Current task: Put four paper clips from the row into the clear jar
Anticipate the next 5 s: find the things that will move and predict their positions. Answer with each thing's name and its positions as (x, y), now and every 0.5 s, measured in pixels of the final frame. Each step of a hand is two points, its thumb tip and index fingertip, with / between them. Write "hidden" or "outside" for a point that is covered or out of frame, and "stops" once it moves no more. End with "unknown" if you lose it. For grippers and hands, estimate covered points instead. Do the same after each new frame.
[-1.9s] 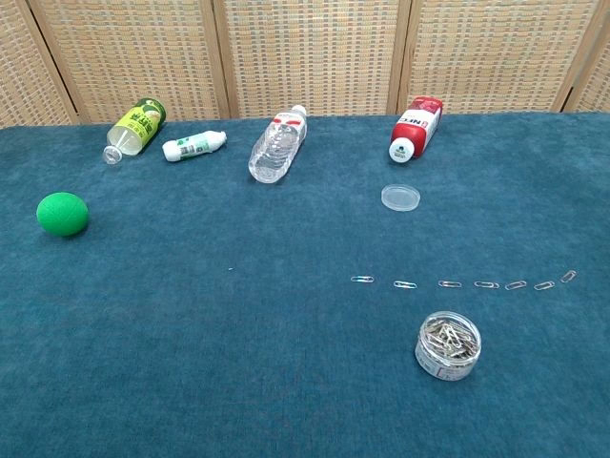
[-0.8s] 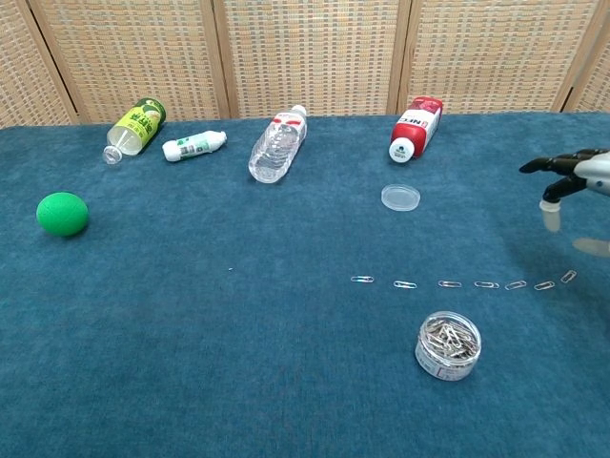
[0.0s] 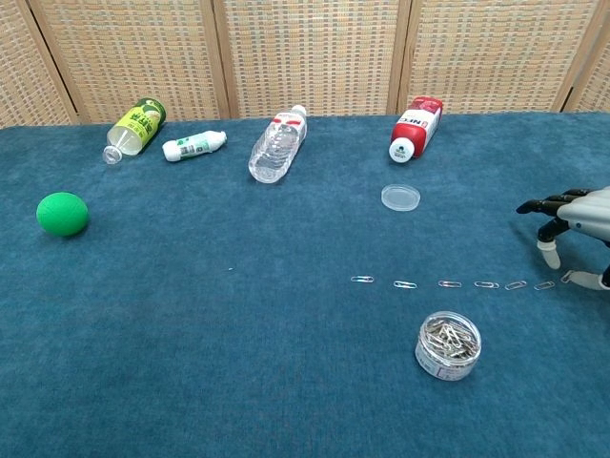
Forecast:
silver paper clip: (569, 277) (569, 277) (567, 277) (568, 276) (559, 269) (524, 277) (475, 318) (461, 332) (455, 336) stops
silver and black robot hand: (570, 276)/(556, 267) (573, 284)/(559, 276) (566, 283)/(559, 276) (562, 282)/(564, 276) (551, 275)/(555, 269) (515, 284)/(522, 276) (469, 325)/(474, 318) (455, 337)/(459, 331) (461, 339)/(446, 325) (466, 325)/(436, 304) (486, 281)/(458, 258)

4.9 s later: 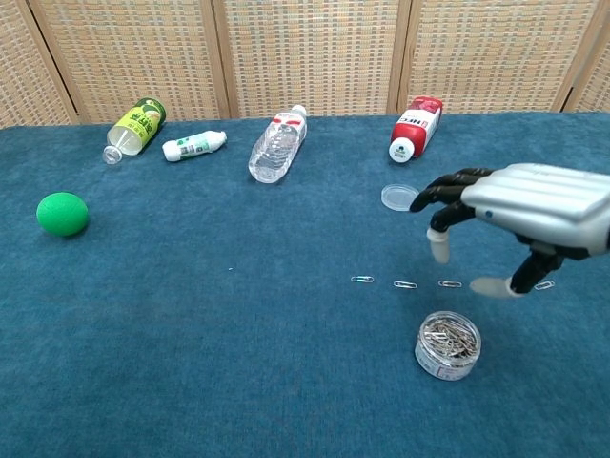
silver paper clip: (544, 285) (544, 285) (544, 285) (544, 285) (544, 286) (547, 286) (546, 284) (544, 280) (522, 269) (476, 290) (451, 330)
silver and black robot hand: (472, 285)/(442, 262) (541, 262)/(522, 242) (543, 282)/(530, 266) (547, 291)/(537, 277) (550, 293)/(541, 279) (546, 292)/(544, 283) (542, 288)/(544, 281) (541, 284)/(544, 278) (519, 273)/(523, 266) (474, 295)/(477, 288) (450, 335)/(451, 327)

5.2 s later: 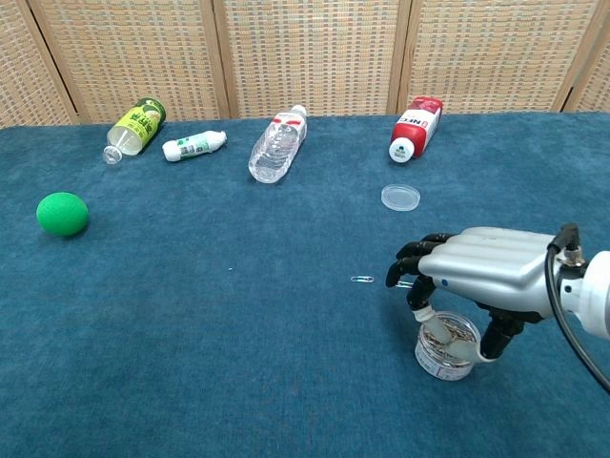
silver paper clip: hidden hidden hidden hidden (516, 285) (516, 285) (516, 285) (515, 285) (512, 279) (508, 264) (494, 257)
silver and black robot hand: (448, 348)/(447, 341) (456, 343)/(434, 326) (459, 331)/(425, 305) (472, 294)/(444, 269) (502, 277)/(490, 260) (509, 283)/(504, 272) (511, 287)/(506, 278) (510, 290)/(505, 281) (506, 282)/(504, 280) (502, 268)/(498, 265) (488, 261)/(484, 258)

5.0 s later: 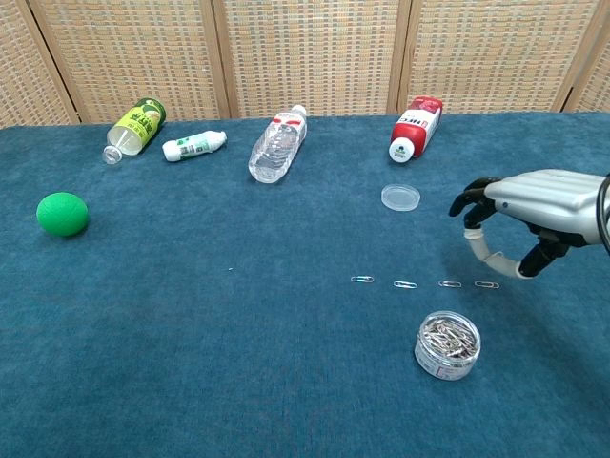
silver paper clip: (494, 257) (447, 303) (441, 330) (455, 336) stops
silver and black robot hand: (488, 261)/(484, 258) (443, 308)/(439, 305) (440, 334)/(435, 331) (457, 337)/(447, 327) (465, 321)/(445, 299) (485, 270)/(472, 250) (483, 281)/(475, 265) (486, 285)/(478, 273) (485, 290)/(479, 279) stops

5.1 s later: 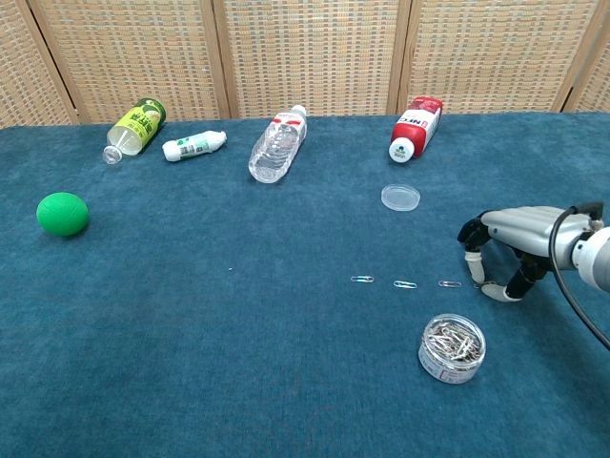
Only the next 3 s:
silver paper clip: (485, 284) (486, 279) (474, 285) (454, 323) (452, 327) (454, 338) (454, 339)
silver and black robot hand: (483, 288)/(479, 281) (485, 283)/(482, 277) (475, 289)/(468, 282) (456, 323)/(451, 320) (452, 328)/(448, 324) (528, 295)/(446, 189) outside

